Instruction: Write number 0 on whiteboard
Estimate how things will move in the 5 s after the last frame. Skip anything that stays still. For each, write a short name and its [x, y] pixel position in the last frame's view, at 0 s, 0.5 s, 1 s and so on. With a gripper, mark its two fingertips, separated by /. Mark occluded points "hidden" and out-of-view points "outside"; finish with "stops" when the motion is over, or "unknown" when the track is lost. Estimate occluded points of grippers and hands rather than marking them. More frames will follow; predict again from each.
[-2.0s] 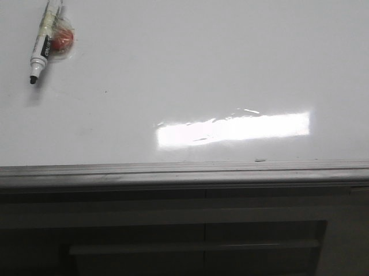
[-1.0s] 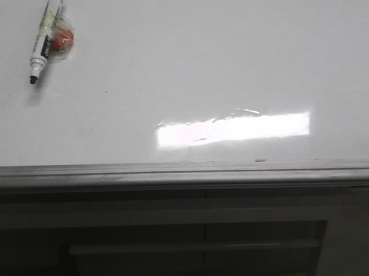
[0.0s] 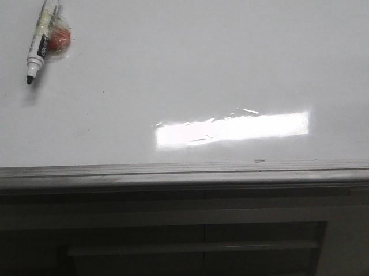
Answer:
white marker with taped red magnet: [46, 33] [50, 33] [49, 33] [48, 33] [66, 48] [70, 22] [67, 2] [61, 5] [61, 8] [112, 8] [242, 1]
left gripper: outside outside [31, 37]/[0, 51] [63, 47]/[30, 59] [68, 80]/[47, 84] [62, 50]/[42, 70] [54, 28]/[33, 60] [45, 41]/[22, 72] [45, 42]/[22, 73] [45, 43]/[22, 74] outside
right gripper: outside outside outside outside outside outside outside outside [66, 15]/[81, 21] [122, 14]/[136, 19] [253, 4]/[265, 7]

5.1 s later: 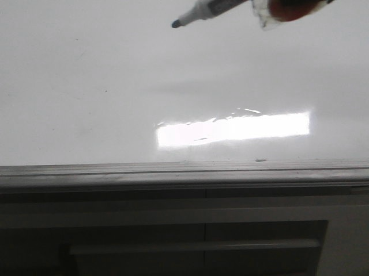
white marker with taped red magnet: [268, 0] [286, 0] [228, 3] [246, 37] [263, 71] [270, 57] [270, 10] [227, 10] hidden hidden hidden
right gripper: [280, 2]/[291, 5] outside [225, 10]/[234, 14] [242, 46]/[251, 48] [259, 81]/[269, 81] [267, 64]/[277, 65] [269, 13]/[278, 16] [227, 13]/[236, 16] outside outside outside

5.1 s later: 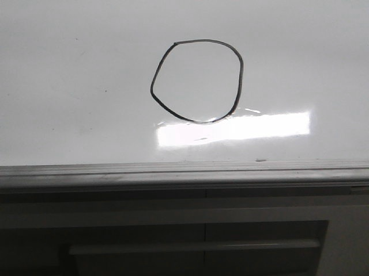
white marker with taped red magnet: hidden hidden hidden [63, 33] [73, 42] [79, 60] [80, 73] stops
left gripper: outside outside [70, 6]/[60, 14] [80, 50]/[66, 60] [94, 89]/[78, 99] [109, 89]/[80, 103] [98, 69]/[60, 90] [45, 34]/[17, 61] outside outside outside

